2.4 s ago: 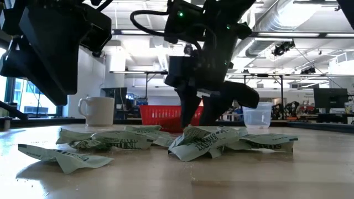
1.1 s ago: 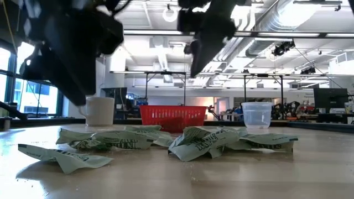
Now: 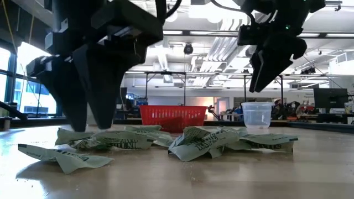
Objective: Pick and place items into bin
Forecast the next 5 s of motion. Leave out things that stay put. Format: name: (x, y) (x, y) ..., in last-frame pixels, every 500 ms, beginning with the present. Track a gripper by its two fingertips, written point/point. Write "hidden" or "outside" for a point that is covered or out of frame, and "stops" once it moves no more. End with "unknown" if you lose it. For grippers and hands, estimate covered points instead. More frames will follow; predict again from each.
crumpled green paper wrapper: (75, 137) (106, 117) (136, 97) (160, 81) hidden hidden hidden hidden hidden hidden hidden
crumpled green paper wrapper: (217, 130) (217, 130) (217, 130) (217, 130) (217, 130) (217, 130) (216, 131) (197, 99) hidden hidden hidden
crumpled green paper wrapper: (143, 130) (143, 130) (143, 130) (143, 130) (143, 130) (143, 130) (143, 130) (143, 130) (143, 130) (143, 130) (143, 119)
robot's left gripper: (80, 131)/(104, 128) (65, 140)/(80, 141) (75, 116)/(75, 116) (163, 88)/(163, 88) (158, 91)/(166, 86) (121, 65)/(132, 55) (83, 63)/(98, 54) (89, 63)/(103, 54) (104, 67)/(118, 60) (127, 113)/(144, 107) (140, 139)/(156, 135)
robot's right gripper: (256, 91)/(250, 91) (248, 90)/(245, 89) (245, 91)/(244, 91) (251, 87)/(250, 87) (244, 66)/(236, 71) (226, 86)/(208, 92) (206, 127)/(191, 123) (193, 115)/(192, 115) (176, 82)/(176, 82) (210, 88)/(208, 92) (244, 108)/(242, 108)

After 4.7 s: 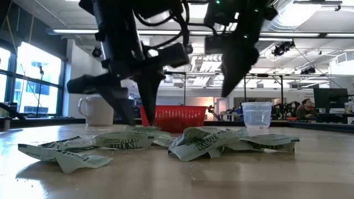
crumpled green paper wrapper: (143, 130) (143, 112) (143, 93) (154, 117) (159, 132) (159, 132) (159, 132) (158, 130) (173, 91) hidden hidden
robot's left gripper: (133, 128)/(152, 123) (150, 134)/(154, 134) (157, 94)/(157, 94) (137, 104)/(157, 102) (152, 121)/(169, 120) (156, 123)/(160, 123) (151, 123)/(165, 124) (147, 134)/(156, 134) (167, 107)/(168, 107) (176, 93)/(182, 92) (132, 80)/(148, 81)
robot's right gripper: (224, 97)/(223, 97) (251, 110)/(250, 111) (245, 101)/(246, 104) (241, 100)/(243, 103) (243, 101)/(245, 104) stops

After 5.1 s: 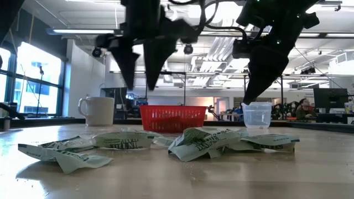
crumpled green paper wrapper: (129, 131) (129, 131) (127, 132) (128, 132) (150, 118) (173, 104) (177, 102) stops
crumpled green paper wrapper: (209, 130) (209, 130) (209, 130) (209, 130) (209, 130) (209, 130) (209, 130) (209, 130) (209, 130) (209, 130) (199, 111)
robot's left gripper: (130, 89)/(150, 90) (108, 131)/(132, 134) (111, 135)/(129, 138) (124, 130)/(126, 130) (151, 81)/(151, 81) (162, 89)/(171, 85) (120, 98)/(141, 93) (124, 127)/(153, 123) (122, 131)/(150, 127) (96, 84)/(113, 82) (70, 96)/(85, 91)
robot's right gripper: (244, 103)/(245, 103) (246, 103)/(245, 104) (245, 103)/(245, 104) (244, 104)/(245, 104) (243, 104)/(244, 104) (246, 105)/(247, 105) (248, 106)/(248, 106) (248, 105)/(247, 105) (253, 94)/(228, 96) (226, 111)/(202, 107) (221, 141)/(202, 133)

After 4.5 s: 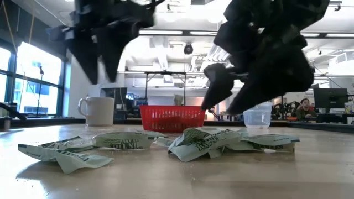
crumpled green paper wrapper: (178, 102) (178, 102) (178, 102) (178, 102) (177, 104) (177, 104) (178, 104) (183, 107) (191, 106) stops
crumpled green paper wrapper: (209, 130) (199, 111) (190, 92) (184, 81) hidden hidden hidden hidden hidden hidden hidden
robot's left gripper: (96, 84)/(113, 82) (70, 96)/(85, 91) (83, 93)/(96, 84) (105, 104)/(124, 90) (111, 130)/(143, 110) (119, 121)/(144, 103) (135, 95)/(149, 83) (131, 96)/(144, 85) (130, 98)/(143, 87) (124, 103)/(139, 92) (121, 107)/(149, 87)
robot's right gripper: (226, 111)/(202, 107) (221, 141)/(202, 133) (211, 137)/(209, 136) (184, 92)/(184, 92) (184, 89)/(187, 90) (181, 99)/(181, 99) (172, 104)/(172, 104) (175, 103)/(175, 103) (186, 98)/(186, 98) (210, 76)/(210, 76) (272, 86)/(272, 87)

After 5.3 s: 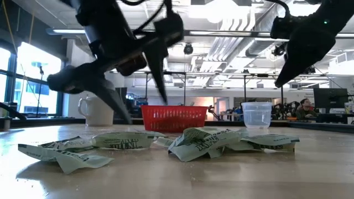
crumpled green paper wrapper: (149, 134) (149, 134) (149, 134) (149, 134) (149, 134) (149, 134) (142, 131) (157, 111) (167, 102) (174, 96) hidden
robot's left gripper: (129, 123)/(166, 104) (124, 124)/(155, 117) (114, 138)/(140, 136) (128, 131)/(128, 131) (148, 78)/(149, 78) (113, 112)/(139, 115) (115, 133)/(130, 135) (142, 108)/(144, 109) (167, 76)/(168, 76) (170, 79)/(175, 78) (157, 73)/(163, 73)
robot's right gripper: (276, 85)/(276, 86) (275, 84)/(275, 85) (273, 83)/(274, 84) (269, 84)/(272, 85) (269, 84)/(271, 85) (268, 84)/(271, 84) (266, 82)/(269, 83) (266, 82)/(268, 83) (266, 82)/(268, 83) (266, 82)/(268, 83) (260, 89)/(258, 91)

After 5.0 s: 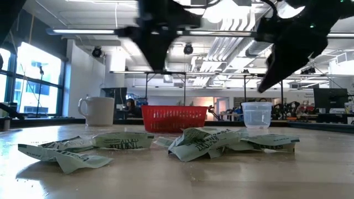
crumpled green paper wrapper: (199, 131) (199, 131) (199, 131) (192, 126) (174, 103) (175, 87) hidden hidden hidden hidden hidden
robot's left gripper: (157, 73)/(163, 73) (108, 64)/(111, 63) (90, 57)/(90, 56) (88, 56)/(88, 55) (91, 55)/(91, 54) (79, 51)/(79, 50) (69, 51)/(69, 50) (72, 51)/(72, 50) (71, 51)/(71, 51) (73, 51)/(73, 50) (77, 48)/(77, 47)
robot's right gripper: (260, 89)/(258, 91) (207, 106)/(212, 108) (187, 133)/(199, 132) (194, 139)/(197, 139) (156, 87)/(157, 87) (177, 92)/(177, 92) (185, 99)/(190, 99) (175, 110)/(176, 110) (154, 96)/(155, 96) (168, 92)/(169, 92) (179, 84)/(180, 86)

